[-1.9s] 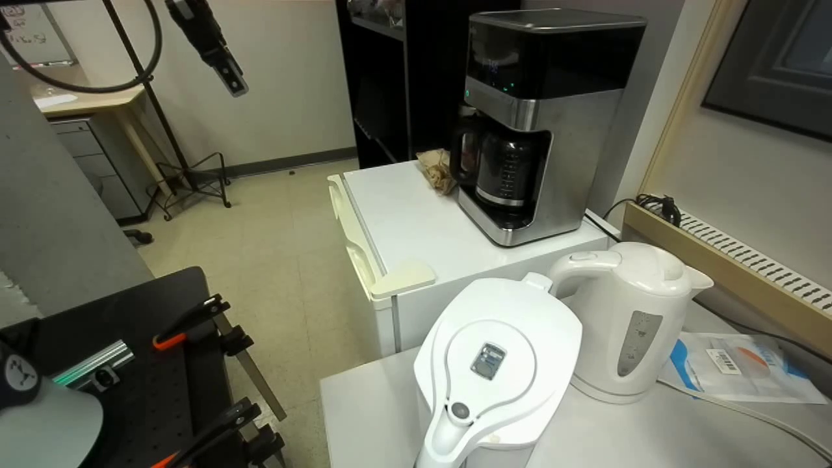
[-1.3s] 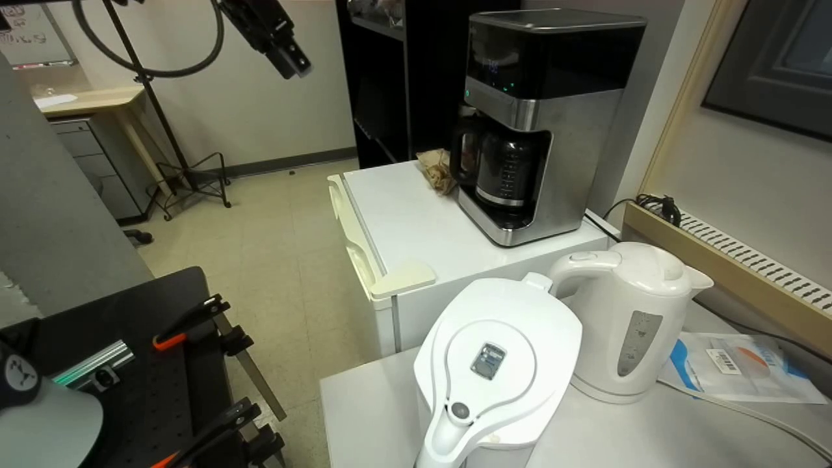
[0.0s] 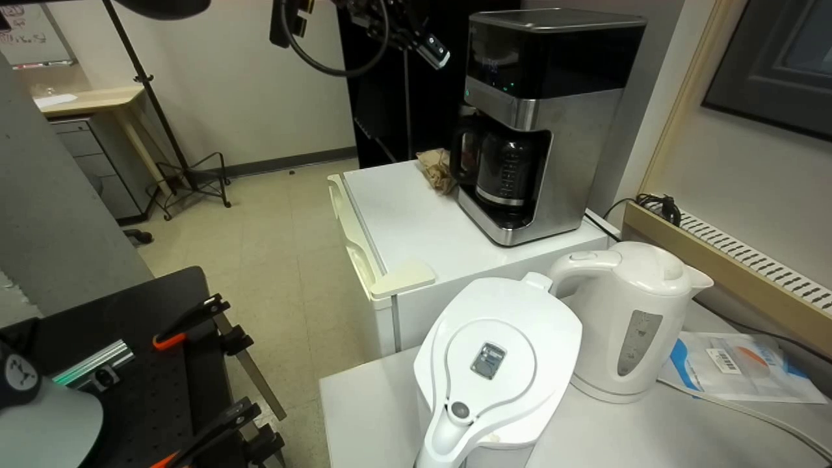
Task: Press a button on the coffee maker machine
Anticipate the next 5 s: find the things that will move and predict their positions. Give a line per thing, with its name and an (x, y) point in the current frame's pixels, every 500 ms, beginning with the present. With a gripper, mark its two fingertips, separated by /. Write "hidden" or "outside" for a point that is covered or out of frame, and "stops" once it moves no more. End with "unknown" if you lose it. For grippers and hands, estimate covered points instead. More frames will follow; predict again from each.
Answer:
gripper: (443, 61)/(442, 61) (467, 71)/(466, 71) (480, 85)/(479, 85) (490, 94)/(490, 94) (500, 97)/(499, 98) (498, 109)/(498, 109) (503, 105)/(502, 105) (511, 114)/(511, 114) (484, 110)/(483, 110) (436, 100)/(435, 100) (445, 79)/(444, 79)

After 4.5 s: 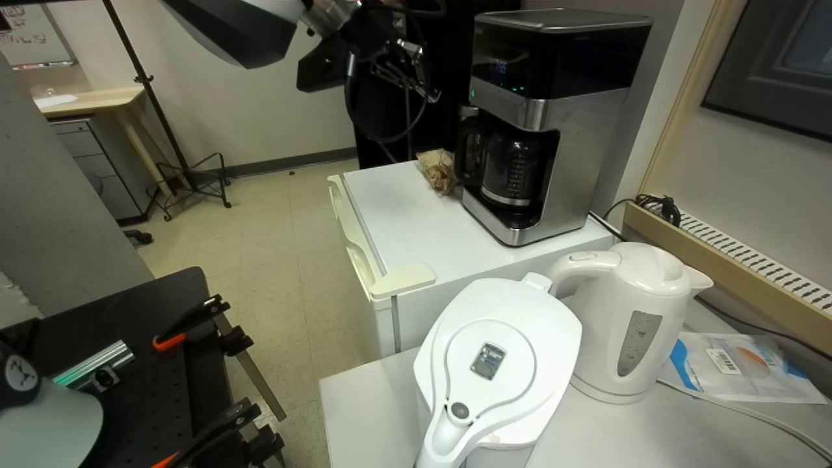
gripper: (435, 98)/(435, 98) (446, 79)/(445, 79) (466, 84)/(465, 84) (486, 86)/(485, 86) (499, 93)/(498, 93) (510, 93)/(510, 93) (509, 97)/(509, 97) (509, 97)/(508, 97) (508, 99)/(508, 99) (508, 101)/(507, 101) (477, 96)/(477, 96)

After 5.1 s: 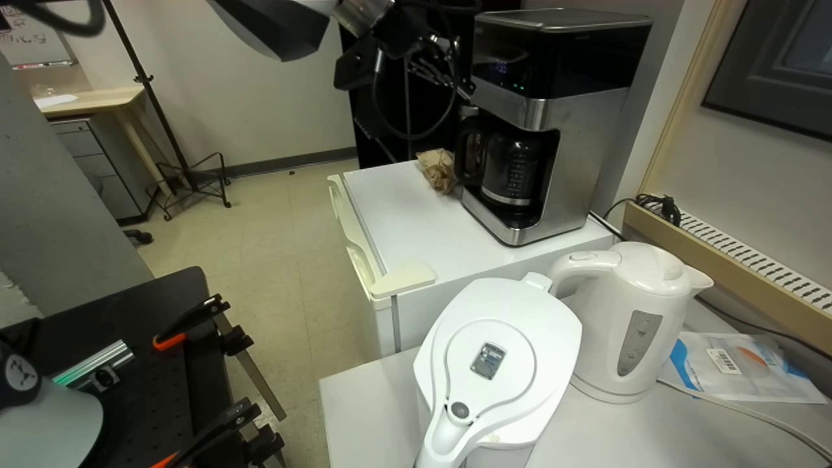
gripper: (473, 94)/(472, 94) (454, 86)/(453, 86) (448, 88)/(448, 89) (464, 98)/(464, 98) stops

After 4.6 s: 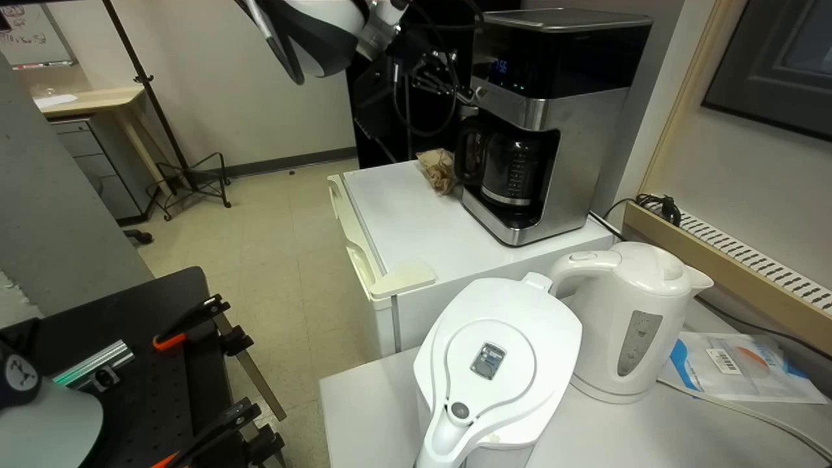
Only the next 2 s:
gripper: (470, 97)/(470, 98) (469, 96)/(469, 96) (464, 95)/(464, 95) (428, 83)/(428, 84) (391, 79)/(391, 79)

